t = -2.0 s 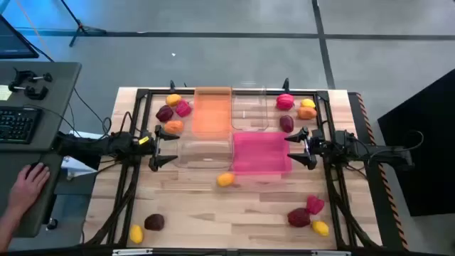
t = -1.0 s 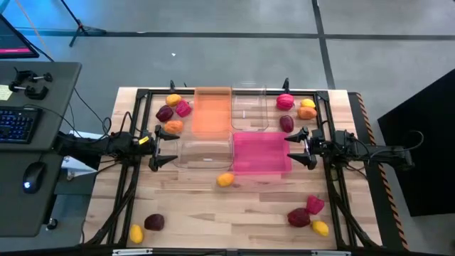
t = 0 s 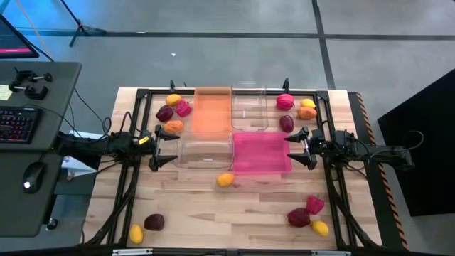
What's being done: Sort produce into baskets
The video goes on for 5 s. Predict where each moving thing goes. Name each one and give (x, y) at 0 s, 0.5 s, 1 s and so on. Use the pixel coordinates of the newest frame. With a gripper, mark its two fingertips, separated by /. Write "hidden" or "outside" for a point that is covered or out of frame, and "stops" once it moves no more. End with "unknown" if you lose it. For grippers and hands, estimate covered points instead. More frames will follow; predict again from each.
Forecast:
dark purple passion fruit: (154, 222) (154, 222) (154, 222) hidden hidden hidden hidden (193, 159) (198, 144) (209, 150) (223, 146)
robot's left gripper: (180, 139)/(178, 157) (167, 116)/(158, 135) (181, 196)/(180, 217) (156, 218)/(155, 240) (158, 213)/(154, 235) (157, 212)/(155, 232) (166, 201)/(165, 212) (195, 145)/(198, 157) (196, 139)/(200, 150) (193, 138)/(203, 154) (165, 135)/(179, 148)

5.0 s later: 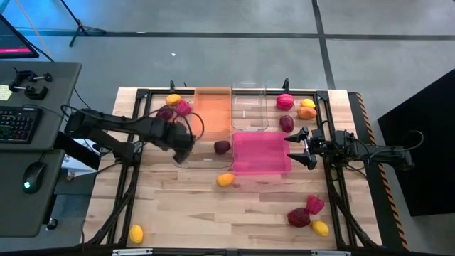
glossy purple onion: (165, 114) (165, 114) (165, 114) (169, 115) (175, 116) (181, 117) (191, 137) (207, 155) (211, 159) stops
robot's left gripper: (165, 135)/(179, 148) (160, 106)/(173, 118) (158, 106)/(171, 115) (159, 111)/(172, 120) (159, 108)/(167, 114) (181, 117)/(187, 121) (189, 136)/(197, 148) (195, 139)/(200, 155) (192, 104)/(193, 118) (194, 100)/(197, 111) (190, 93)/(193, 102)
robot's right gripper: (287, 154)/(284, 140) (287, 154)/(284, 140) (287, 154)/(284, 140) (287, 154)/(284, 140) (287, 154)/(284, 140) (287, 154)/(284, 140) (287, 154)/(284, 140) (287, 154)/(284, 140) (288, 142)/(288, 128) (326, 110)/(313, 104) (269, 151)/(265, 143)

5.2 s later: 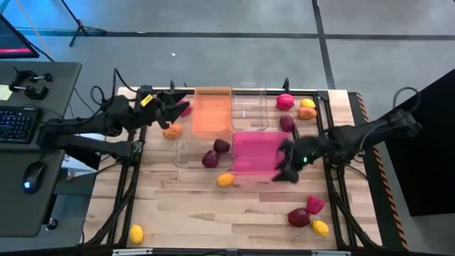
glossy purple onion: (210, 159) (210, 159) (210, 159) (210, 159) (210, 159) (210, 159) (199, 158) (187, 154) stops
dark red pomegranate: (299, 218) hidden hidden hidden hidden (240, 149) (220, 155) (205, 150) stops
glossy purple onion: (287, 124) (287, 124) (287, 124) (287, 124) (287, 124) (287, 124) (287, 124) (287, 124) (287, 124) (290, 127) (294, 131)
robot's left gripper: (187, 93)/(189, 102) (188, 98)/(190, 109) (189, 102)/(191, 113) (188, 99)/(191, 110) (187, 99)/(191, 109) (187, 97)/(191, 107) (186, 95)/(190, 105) (185, 93)/(189, 101) (193, 100)/(197, 109) (198, 102)/(204, 110) (198, 101)/(206, 107)
robot's right gripper: (272, 181)/(276, 170) (298, 226)/(304, 210) (296, 228)/(301, 210) (292, 223)/(297, 205) (287, 215)/(290, 201) (253, 170)/(259, 157) (212, 149)/(217, 136) (216, 129)/(223, 117) (272, 122)/(286, 116) (281, 118)/(296, 115) (283, 128)/(298, 124)

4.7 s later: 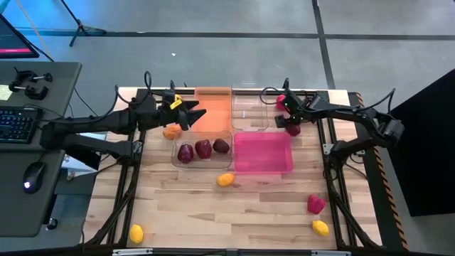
glossy purple onion: (292, 128) (296, 132) (296, 134) (296, 134) (296, 134) (296, 134) (296, 134) (296, 133) (292, 123) (269, 123) (225, 144)
robot's left gripper: (199, 102)/(206, 110) (198, 101)/(206, 107) (198, 100)/(206, 108) (198, 100)/(206, 108) (198, 98)/(206, 104) (198, 97)/(206, 103) (198, 97)/(206, 103) (198, 97)/(206, 103) (198, 94)/(205, 101) (192, 88)/(197, 96) (194, 90)/(198, 99)
robot's right gripper: (280, 123)/(295, 120) (285, 130)/(299, 128) (285, 125)/(300, 120) (296, 131)/(307, 121) (294, 137)/(304, 127) (293, 141)/(303, 131) (294, 141)/(304, 131) (290, 136)/(301, 127) (292, 134)/(301, 128) (259, 117)/(265, 111) (221, 148)/(223, 141)

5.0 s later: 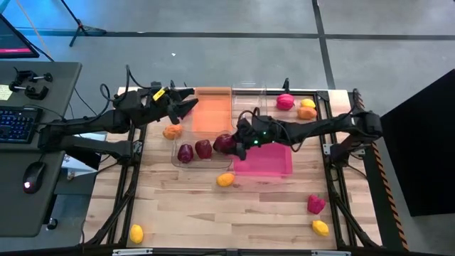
glossy purple onion: (225, 144) (223, 140) (217, 149) (213, 161) stops
pink bell pepper: (183, 108) (183, 108) (183, 108) (183, 108) (183, 108) (183, 108) (183, 109) (185, 108) (198, 106) (212, 103) (218, 106)
robot's left gripper: (194, 90)/(198, 99) (186, 93)/(186, 108) (187, 92)/(187, 104) (198, 101)/(204, 107) (169, 96)/(184, 102) (177, 100)/(188, 109) (178, 102)/(189, 112) (181, 103)/(188, 110) (181, 82)/(189, 87) (209, 98)/(215, 106) (217, 102)/(223, 110)
robot's right gripper: (221, 148)/(223, 141) (216, 142)/(220, 138) (214, 145)/(219, 138) (239, 115)/(241, 106) (252, 117)/(256, 108) (246, 128)/(251, 119) (246, 126)/(252, 117) (247, 126)/(253, 117) (248, 125)/(254, 112) (254, 125)/(260, 110) (267, 125)/(275, 111)

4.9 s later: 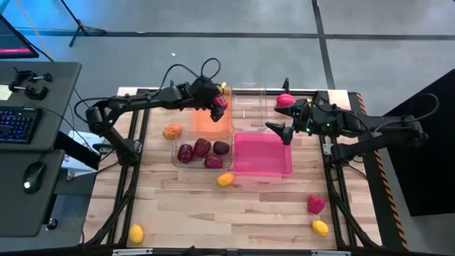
pink bell pepper: (219, 105) (214, 110) (210, 111) (205, 113) stops
robot's left gripper: (217, 99)/(223, 107) (211, 106)/(217, 113) (208, 107)/(215, 114) (206, 109)/(216, 117) (200, 94)/(210, 99) (195, 94)/(205, 98) (193, 88)/(200, 93) stops
robot's right gripper: (266, 123)/(275, 110) (269, 116)/(281, 106) (265, 111)/(278, 108) (268, 106)/(281, 105) (276, 95)/(289, 103) (283, 89)/(293, 100) (280, 92)/(286, 106) (278, 93)/(282, 107) (275, 96)/(282, 109) (278, 104)/(291, 112) (279, 105)/(294, 109)

